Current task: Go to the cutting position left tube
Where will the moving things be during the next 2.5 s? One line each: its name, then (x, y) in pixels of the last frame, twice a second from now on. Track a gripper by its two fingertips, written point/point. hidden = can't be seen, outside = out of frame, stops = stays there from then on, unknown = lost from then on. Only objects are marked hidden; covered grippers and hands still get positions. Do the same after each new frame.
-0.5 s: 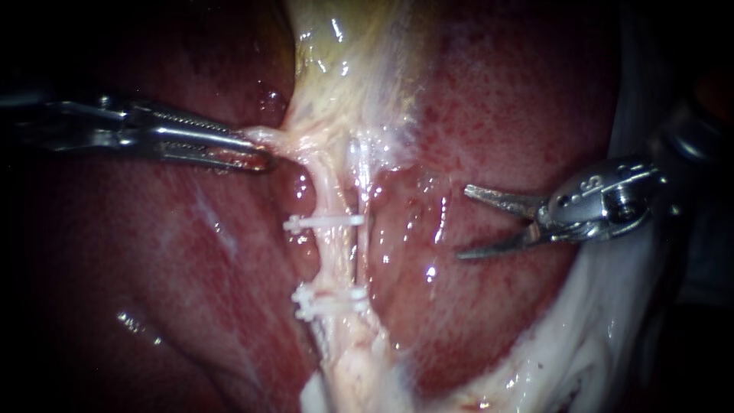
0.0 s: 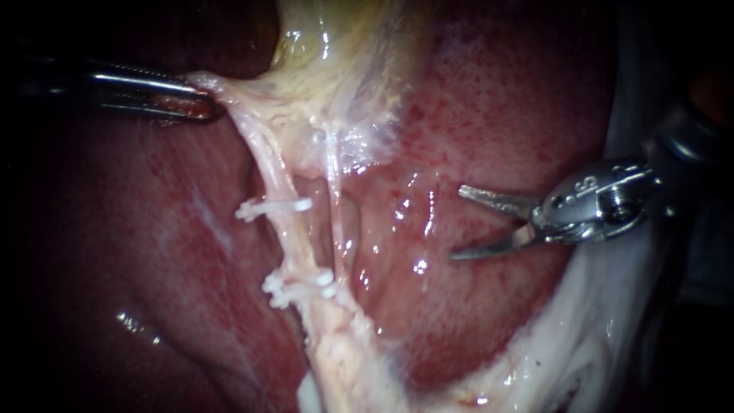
right gripper: (460, 190)/(450, 257) (361, 204)/(353, 268) (336, 218)/(328, 273) (309, 235)/(300, 282) (262, 239)/(257, 284) (226, 234)/(226, 282)

